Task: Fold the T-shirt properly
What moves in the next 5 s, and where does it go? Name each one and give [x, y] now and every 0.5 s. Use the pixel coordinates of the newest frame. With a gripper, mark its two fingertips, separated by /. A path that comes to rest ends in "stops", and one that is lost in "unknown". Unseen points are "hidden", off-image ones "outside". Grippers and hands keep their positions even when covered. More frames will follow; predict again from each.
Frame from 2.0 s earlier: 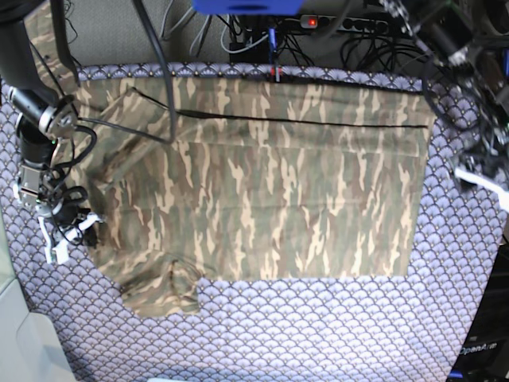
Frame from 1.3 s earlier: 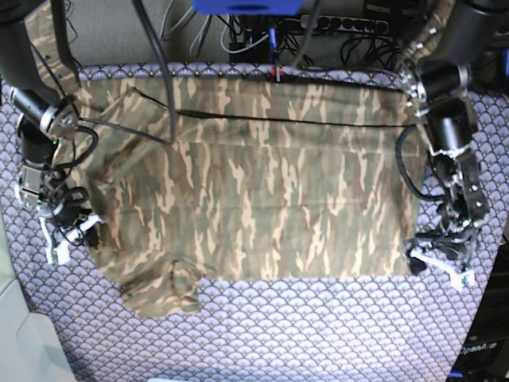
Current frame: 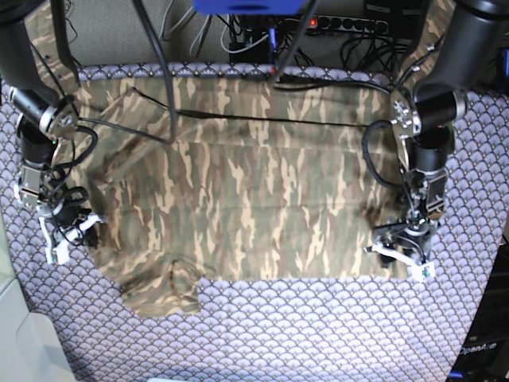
camouflage T-shirt: [247, 185] [246, 183] [242, 176] [240, 163] [237, 150] [233, 138] [231, 134] stops
robot's left gripper: [400, 266]/[383, 273] [401, 261]/[400, 262] [415, 255]/[414, 256] [423, 233]/[422, 233] [437, 208]/[436, 208] [447, 190]/[446, 190] [444, 177]/[443, 177] [442, 159]/[441, 159] [452, 155]/[431, 157] stops
robot's right gripper: [109, 243]/[107, 243] [108, 243]/[107, 243] [86, 231]/[85, 231] [84, 225]/[83, 225] [81, 186]/[79, 187] [85, 157]/[83, 158] [78, 146]/[76, 146] [85, 135]/[83, 135] [88, 125]/[82, 125] [80, 122]/[59, 123] [48, 128]/[22, 127]

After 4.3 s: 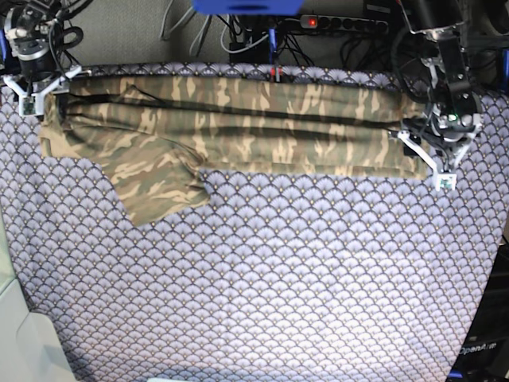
robot's right gripper: [85, 122]/[66, 124] [61, 122]/[35, 123] [71, 174]/[42, 179] [137, 216]/[112, 228] [157, 216]/[135, 223] [167, 215]/[146, 220] [157, 215]/[155, 215] [143, 194]/[141, 195] [142, 148]/[140, 149] [114, 137]/[113, 138] [116, 132]/[114, 133]

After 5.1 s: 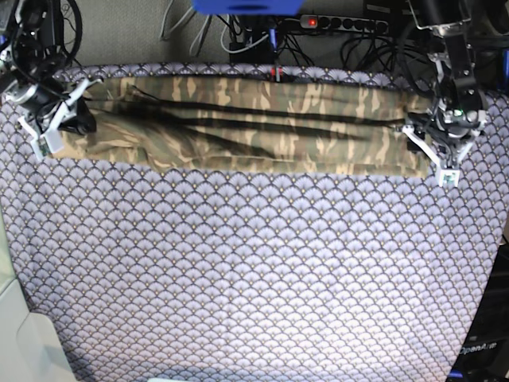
robot's left gripper: [460, 151]/[437, 152] [460, 148]/[437, 150] [460, 148]/[437, 150] [465, 150]/[441, 147] [464, 150]/[441, 147] [464, 150]/[440, 147] [459, 149]/[435, 146] [461, 155]/[436, 152] [459, 136]/[435, 137] [452, 138]/[429, 141] [437, 137]/[434, 138]
robot's right gripper: [116, 131]/[114, 132] [112, 130]/[111, 130] [115, 141]/[113, 142] [97, 139]/[96, 140] [101, 127]/[100, 128] [116, 117]/[93, 124] [83, 133]/[58, 139] [111, 124]/[86, 131] [120, 123]/[94, 131] stops

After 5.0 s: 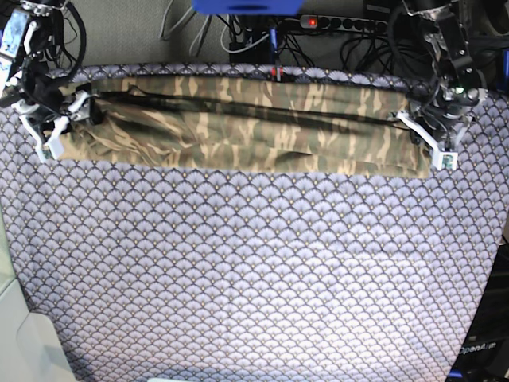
camouflage T-shirt: [239, 125] [240, 125] [241, 125] [241, 126] [241, 126] [239, 124] [225, 125] [204, 125] [191, 125] [188, 125] [187, 125]
robot's left gripper: [437, 137]/[434, 138] [438, 137]/[435, 138] [462, 131]/[429, 133] [454, 137]/[422, 139] [436, 144]/[432, 144] [443, 148]/[440, 148] [398, 161]/[394, 160] [330, 177]/[326, 176] [276, 173]/[272, 172] [268, 165]/[264, 164] [257, 168]/[253, 167]

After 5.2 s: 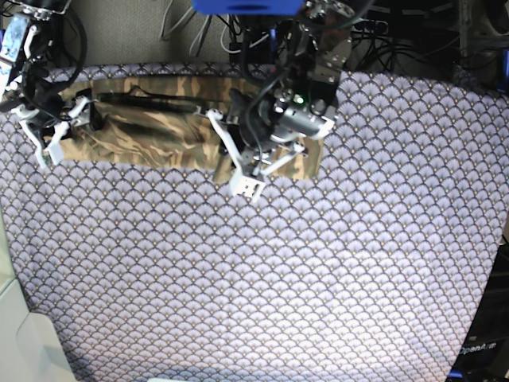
robot's left gripper: [257, 169]/[253, 168] [256, 171]/[252, 170] [245, 177]/[240, 176] [231, 183]/[203, 172] [299, 174]/[272, 168] [320, 164]/[311, 164] stops
robot's right gripper: [120, 129]/[94, 137] [120, 129]/[94, 137] [120, 129]/[94, 137] [120, 129]/[94, 137] [119, 130]/[93, 138] [102, 139]/[74, 147] [69, 148]/[41, 151] [77, 140]/[54, 138] [75, 140]/[52, 139] [83, 132]/[60, 130] [92, 132]/[68, 132]

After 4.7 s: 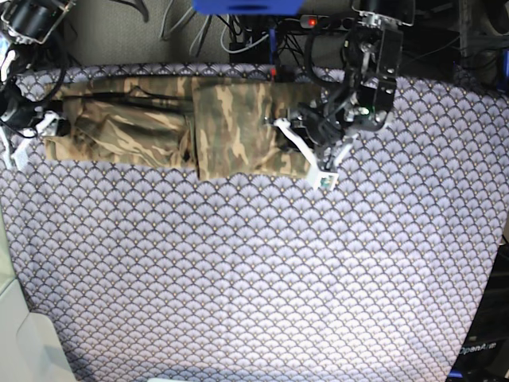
robot's right gripper: [89, 131]/[65, 131] [95, 134]/[72, 133] [90, 135]/[69, 135] [101, 131]/[80, 132] [102, 132]/[82, 135] [100, 131]/[80, 133] [94, 129]/[74, 131] [110, 129]/[90, 134] [93, 131]/[74, 132] [101, 134]/[84, 134] [101, 133]/[98, 133]

